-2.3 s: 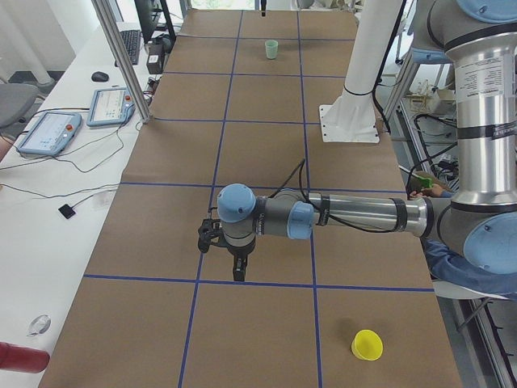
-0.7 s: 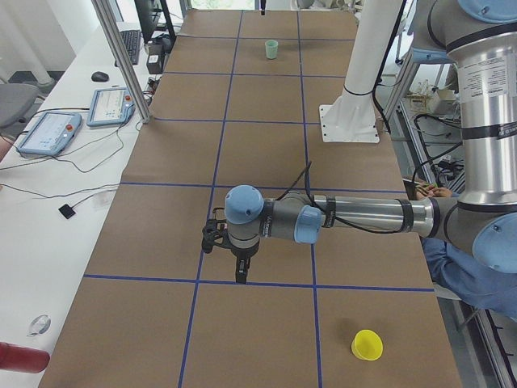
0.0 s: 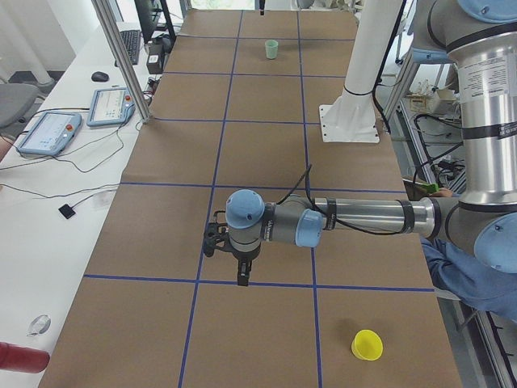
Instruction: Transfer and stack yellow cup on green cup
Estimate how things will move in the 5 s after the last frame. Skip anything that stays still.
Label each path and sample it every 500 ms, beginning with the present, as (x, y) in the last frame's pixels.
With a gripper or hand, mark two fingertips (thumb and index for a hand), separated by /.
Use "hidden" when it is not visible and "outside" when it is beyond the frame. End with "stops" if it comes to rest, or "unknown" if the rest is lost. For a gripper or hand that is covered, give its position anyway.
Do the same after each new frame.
hand on the left: outside outside outside outside (414, 196)/(407, 189) (416, 193)/(410, 188) (419, 191)/(412, 187) (422, 189)/(414, 187) outside outside outside
robot's left gripper: (244, 280)/(249, 251) (243, 279)/(248, 250) (245, 272)/(249, 244) (252, 269)/(256, 241) (255, 267)/(259, 238) (256, 257)/(250, 231) (260, 274)/(243, 257) (288, 285)/(262, 277) (320, 281)/(292, 283) (344, 302)/(316, 310) (364, 310)/(338, 323)

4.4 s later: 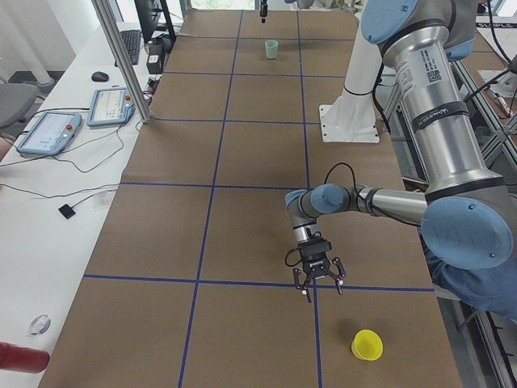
yellow cup: (367, 345) (367, 345) (367, 345) (367, 345) (367, 345) (367, 346) (368, 350) (360, 350) (311, 335) (261, 320) (226, 285)
robot's left gripper: (337, 293)/(309, 300) (359, 313)/(333, 325) (371, 312)/(346, 325) (373, 325)/(348, 338) (376, 335)/(350, 348) (378, 345)/(352, 358) (378, 353)/(358, 363) (390, 374)/(369, 384) (369, 385)/outside (288, 355)/(268, 351) (219, 296)/(206, 288)

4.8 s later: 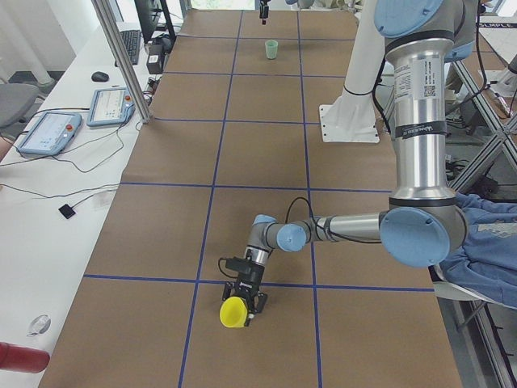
yellow cup: (234, 312) (215, 252) (196, 192) (189, 140) (211, 111) (228, 99) (243, 91) (251, 91) (259, 90) (265, 89) (266, 88)
robot's left gripper: (249, 330)/(232, 323) (191, 252)/(183, 242) (175, 204)/(177, 193) (184, 157)/(190, 147) (208, 120)/(216, 112) (221, 106)/(230, 99) (239, 100)/(251, 96) (249, 102)/(262, 99) (259, 103)/(272, 103) (261, 99)/(274, 99) (261, 97)/(274, 97)
robot's right gripper: (266, 29)/(263, 24) (261, 30)/(259, 24) (251, 30)/(250, 25) (242, 42)/(243, 37) (233, 51)/(236, 47) (234, 55)/(238, 52) (240, 61)/(244, 59) (249, 73)/(253, 70) (257, 76)/(262, 74) (264, 80)/(267, 78) (268, 84)/(271, 81)

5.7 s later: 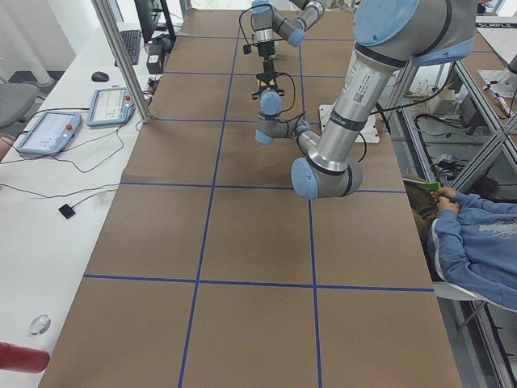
yellow cup: (267, 84) (267, 84) (267, 83) (266, 82) (265, 80) (264, 64) (262, 48) (261, 35) (266, 34) (269, 34) (271, 36)
hand on the left: (448, 200)/(439, 197) (456, 203)/(447, 200) (458, 203)/(450, 199) (454, 199)/(445, 196) (455, 199)/(447, 196) (454, 199)/(445, 195) (453, 198)/(444, 195) (450, 198)/(442, 195) (443, 200)/(433, 197) (438, 199)/(429, 197) (443, 195)/(434, 192)
robot's right gripper: (270, 87)/(273, 85) (271, 88)/(272, 87) (270, 88)/(270, 87) (270, 86)/(271, 86) (267, 83)/(267, 83) (253, 64)/(254, 64) (254, 46)/(254, 46) (265, 35)/(265, 35) (271, 33)/(271, 33) stops

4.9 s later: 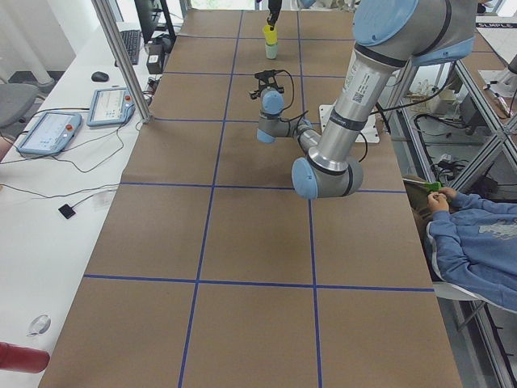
yellow cup: (271, 35) (271, 41) (271, 46) stops
robot's left gripper: (257, 91)/(275, 88) (257, 91)/(275, 87) (257, 90)/(275, 87) (252, 90)/(270, 85) (230, 118)/(247, 110) (194, 169)/(209, 157) (174, 214)/(185, 193) (174, 243)/(185, 219) (187, 249)/(198, 224) (217, 259)/(227, 232) (235, 257)/(243, 230)
robot's right gripper: (273, 35)/(274, 34) (274, 36)/(274, 36) (274, 37)/(274, 36) (271, 37)/(276, 32) (264, 35)/(270, 29) (257, 35)/(264, 29) (253, 36)/(259, 29) (250, 30)/(255, 24) (251, 27)/(255, 20) stops

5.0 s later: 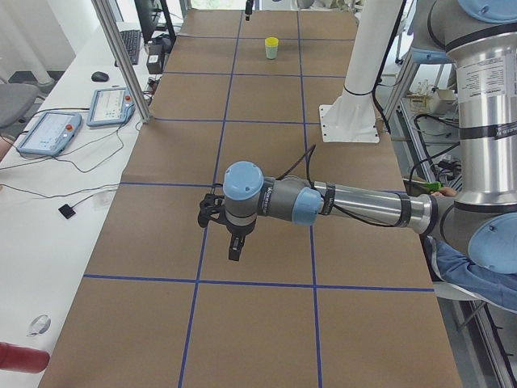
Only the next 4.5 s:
robot's left gripper: (236, 256)/(243, 229) (241, 251)/(248, 224) (242, 248)/(249, 221) (242, 242)/(250, 216) (247, 240)/(255, 214) stops

